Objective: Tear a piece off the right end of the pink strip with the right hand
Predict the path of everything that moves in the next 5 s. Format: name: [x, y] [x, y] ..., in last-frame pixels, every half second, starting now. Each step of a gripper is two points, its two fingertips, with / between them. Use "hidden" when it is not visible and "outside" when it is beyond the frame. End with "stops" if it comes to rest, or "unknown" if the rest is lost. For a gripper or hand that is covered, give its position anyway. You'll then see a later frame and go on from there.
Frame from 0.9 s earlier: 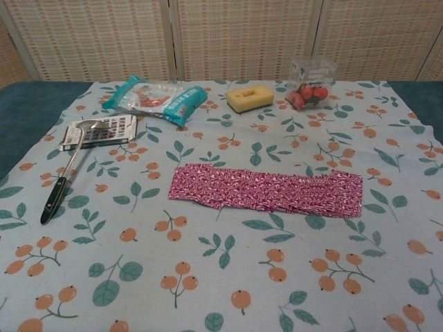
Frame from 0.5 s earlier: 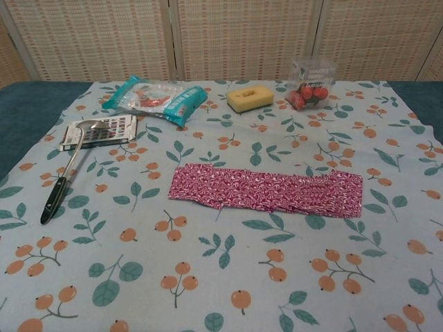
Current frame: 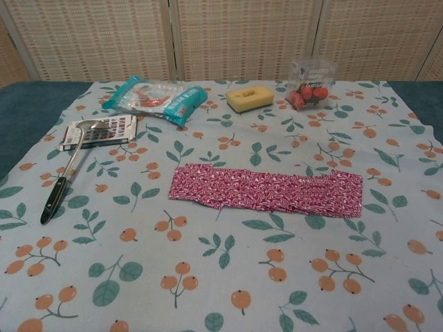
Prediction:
pink patterned card: [346, 189] [346, 189] [346, 189] [348, 187] [377, 190] [408, 205] [426, 221] stops
pink patterned card: [342, 192] [342, 192] [342, 192] [342, 192] [342, 192] [342, 192] [342, 192] [341, 192] [338, 191] [363, 181] [381, 180]
right gripper: outside [386, 176]/[388, 174] [356, 183]/[361, 178] [349, 184]/[352, 181] [377, 186]/[380, 183] [406, 201]/[408, 198] [413, 207]/[415, 204] [363, 183]/[365, 180] [343, 185]/[345, 182] [363, 177]/[365, 174] [403, 161]/[405, 158]

